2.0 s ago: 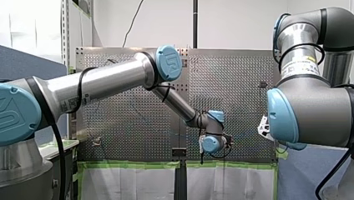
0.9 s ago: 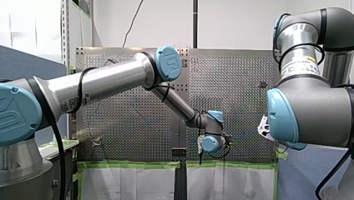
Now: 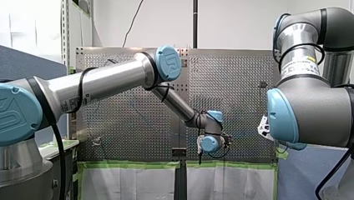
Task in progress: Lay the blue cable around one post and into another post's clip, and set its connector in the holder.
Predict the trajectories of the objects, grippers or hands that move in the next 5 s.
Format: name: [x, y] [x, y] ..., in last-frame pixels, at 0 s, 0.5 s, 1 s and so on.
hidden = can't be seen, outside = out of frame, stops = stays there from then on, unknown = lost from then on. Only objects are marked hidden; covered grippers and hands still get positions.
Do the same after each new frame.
robot's left gripper: [226, 141] [225, 142] [226, 134] [220, 121] [211, 112] [203, 106] [196, 100] [188, 94] [181, 87] [173, 83] [168, 92]

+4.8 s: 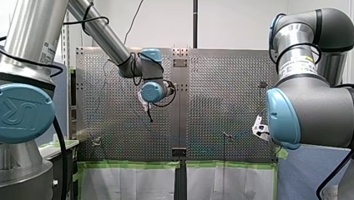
blue cable with connector: [176, 138] [176, 138] [176, 138] [176, 138] [176, 138] [178, 134] [180, 131] [182, 127] [186, 122] [187, 121] [190, 119]
robot's left gripper: [170, 88] [164, 98] [154, 106] [145, 117] [141, 118] stops
robot's right gripper: [258, 131] [258, 131] [257, 131] [257, 130] [258, 130] [258, 124] [252, 111] [249, 96] [252, 91] [252, 92] [252, 88]

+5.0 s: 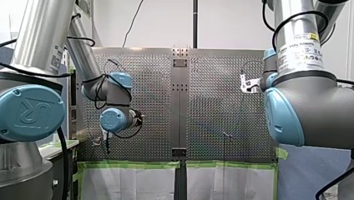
robot's right gripper: [252, 88] [253, 79] [262, 81] [268, 83] [268, 84] [266, 82] [265, 86] stops

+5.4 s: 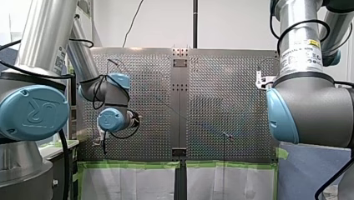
robot's right gripper: [264, 85] [264, 85] [265, 84] [264, 84] [264, 84] [265, 84] [265, 84] [265, 85] [266, 84] [268, 85] [272, 85]

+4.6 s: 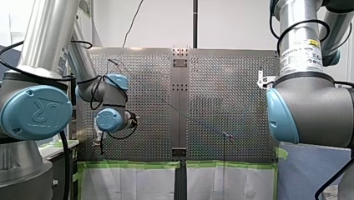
robot's left gripper: [133, 120] [132, 121] [132, 121] [134, 120] [134, 120] [137, 112] [141, 108] [140, 111] [139, 111] [138, 112] [137, 113]
robot's right gripper: [269, 85] [274, 86] [280, 84] [276, 74] [262, 76] [251, 80] [239, 88] [224, 95] [211, 96] [198, 101] [192, 108]

